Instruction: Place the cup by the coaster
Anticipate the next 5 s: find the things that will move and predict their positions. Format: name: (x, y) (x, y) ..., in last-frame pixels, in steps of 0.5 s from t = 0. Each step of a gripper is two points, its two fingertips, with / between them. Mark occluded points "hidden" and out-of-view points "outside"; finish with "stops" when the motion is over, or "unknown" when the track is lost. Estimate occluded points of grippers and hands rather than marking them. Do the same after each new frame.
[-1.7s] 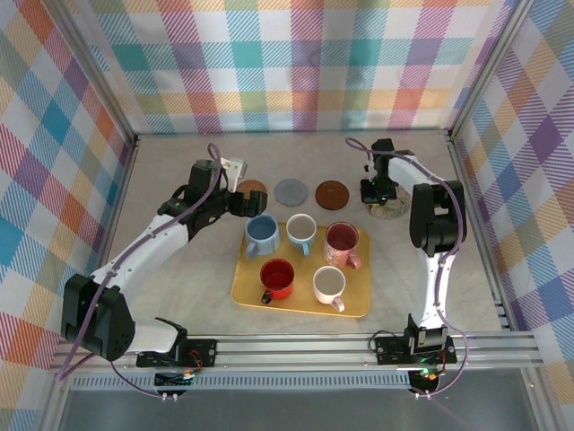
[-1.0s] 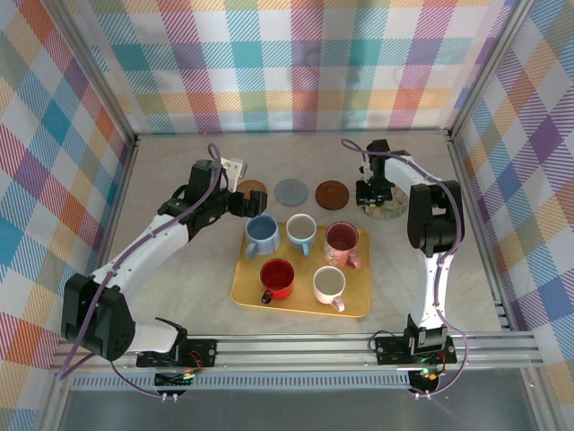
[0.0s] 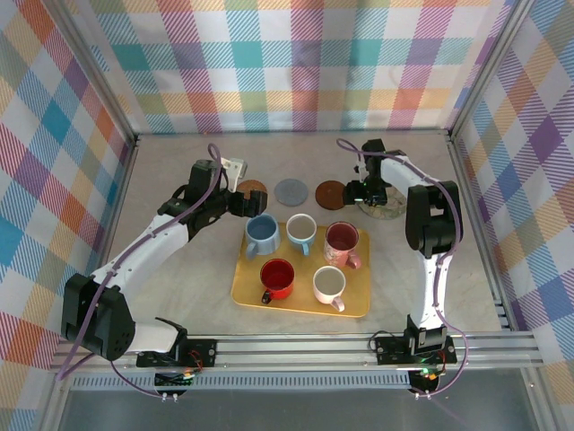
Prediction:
robot's left gripper: (235, 190)/(264, 197) (234, 189)/(263, 196) (225, 187)/(256, 193) (216, 206)/(248, 210) (221, 241)/(251, 245) (228, 249)/(253, 253) (232, 253)/(253, 257) (241, 252)/(258, 256) (244, 251)/(256, 255) stops
robot's right gripper: (349, 204)/(370, 204) (347, 194)/(374, 196) (348, 196)/(376, 199) (348, 205)/(374, 202) (333, 228)/(354, 216) (330, 227)/(351, 214) stops

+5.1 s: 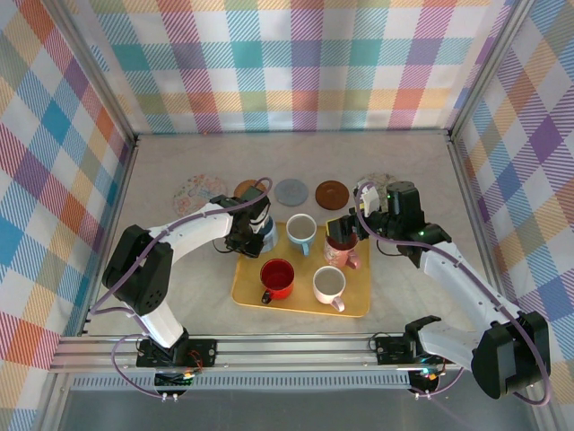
large blue mug: (260, 233) (259, 223) (257, 213) (243, 199) (212, 182) (202, 185) (193, 188) stops
robot's left gripper: (249, 251)/(254, 253) (249, 247)/(253, 249) (248, 226)/(253, 228) (236, 210)/(241, 211) (206, 196)/(211, 197) (191, 201)/(196, 201) (190, 202)/(195, 201) (192, 208)/(197, 207) (193, 205)/(198, 204) stops
robot's right gripper: (327, 224)/(349, 212) (327, 224)/(348, 212) (326, 217)/(347, 203) (317, 215)/(336, 200) (303, 214)/(322, 198) (291, 215)/(308, 198) stops

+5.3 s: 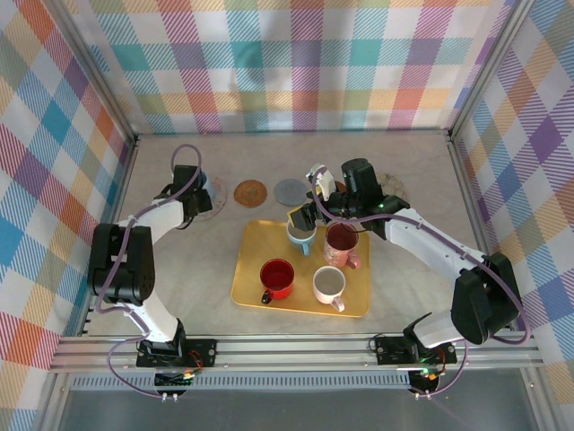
robot's left gripper: (192, 202)/(202, 200) (186, 188)/(209, 184) (195, 196)/(228, 197) (223, 231)/(253, 243) (241, 265)/(268, 281) (252, 280)/(275, 296) (255, 282)/(277, 297) (252, 279)/(274, 293) (255, 283)/(271, 293) (260, 284)/(270, 290) (262, 285)/(267, 288)
robot's right gripper: (289, 215)/(306, 196) (293, 217)/(311, 197) (306, 231)/(323, 207) (317, 249)/(333, 222) (319, 248)/(337, 220) (318, 246)/(336, 218) (317, 244)/(335, 216) (316, 244)/(334, 216) (316, 244)/(333, 216) (315, 245)/(332, 217) (313, 247)/(329, 220)

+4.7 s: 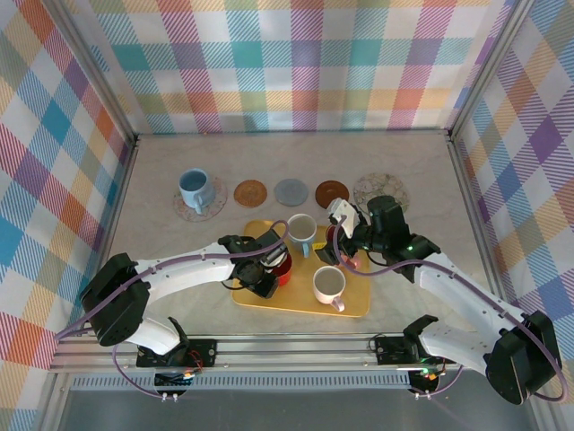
red mug: (275, 269) (274, 268) (272, 265) (269, 252) (258, 234) (249, 214) (250, 198) (251, 192) (248, 184) stops
robot's left gripper: (261, 284)/(269, 290) (262, 284)/(266, 286) (260, 282)/(264, 284) (257, 276)/(261, 278) (246, 257)/(250, 258) (237, 231)/(241, 232) (241, 219)/(246, 220) (245, 212)/(249, 213) (242, 201)/(246, 202) stops
robot's right gripper: (314, 246)/(331, 218) (313, 249)/(328, 221) (312, 250)/(326, 222) (311, 251)/(324, 222) (308, 243)/(322, 216) (304, 227)/(322, 203) (303, 226)/(322, 204) (301, 224)/(321, 204) (300, 221)/(320, 201) stops

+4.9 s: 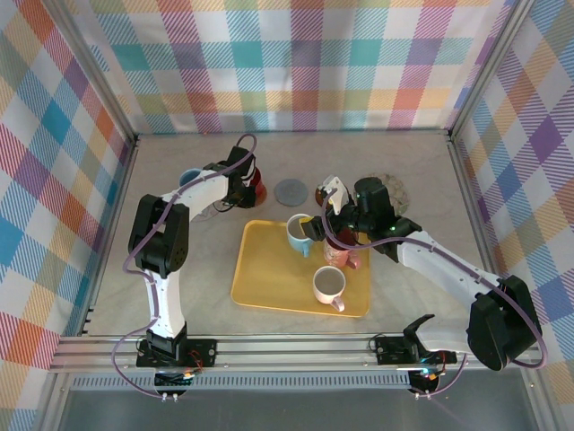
robot's left gripper: (243, 201)/(247, 202) (242, 201)/(246, 202) (242, 202)/(246, 202) (242, 202)/(246, 202) (241, 203)/(247, 203) (238, 204)/(247, 205) (223, 184)/(247, 187) (229, 185)/(262, 194) (243, 217)/(276, 224) (260, 236)/(292, 240) (278, 254)/(310, 257)
robot's right gripper: (301, 221)/(321, 199) (301, 221)/(321, 199) (301, 221)/(321, 199) (301, 222)/(321, 200) (301, 222)/(321, 200) (301, 223)/(321, 201) (303, 222)/(323, 199) (315, 226)/(337, 203) (330, 232)/(355, 209) (337, 237)/(365, 219) (339, 235)/(368, 219)

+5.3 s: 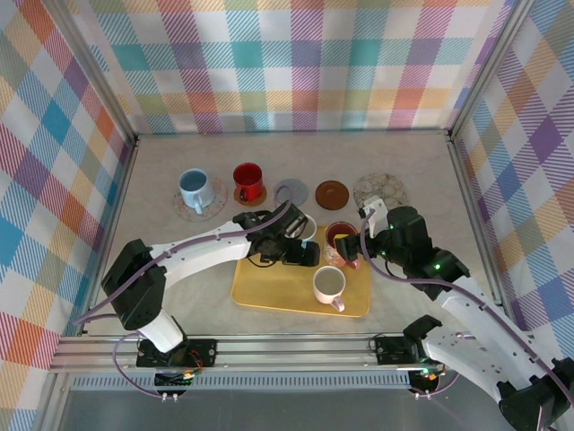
light blue mug with white interior: (301, 232) (301, 232) (301, 232) (300, 231) (300, 230) (300, 229) (298, 227) (296, 225) (292, 213) (287, 189) (285, 177)
robot's left gripper: (282, 257)/(313, 260) (283, 258)/(315, 260) (280, 256)/(308, 257) (276, 254)/(295, 256) (283, 253)/(299, 255) (285, 252)/(296, 254) (290, 252)/(295, 253) (287, 250)/(291, 251) (282, 236)/(286, 237) (278, 209)/(282, 209) (277, 197)/(282, 198)
robot's right gripper: (338, 237)/(366, 221) (332, 244)/(357, 226) (328, 248)/(351, 229) (326, 252)/(348, 229) (323, 257)/(340, 231) (322, 259)/(339, 233) (321, 260)/(338, 234) (320, 257)/(337, 232) (323, 248)/(344, 224) (322, 236)/(345, 214) (318, 232)/(342, 213)

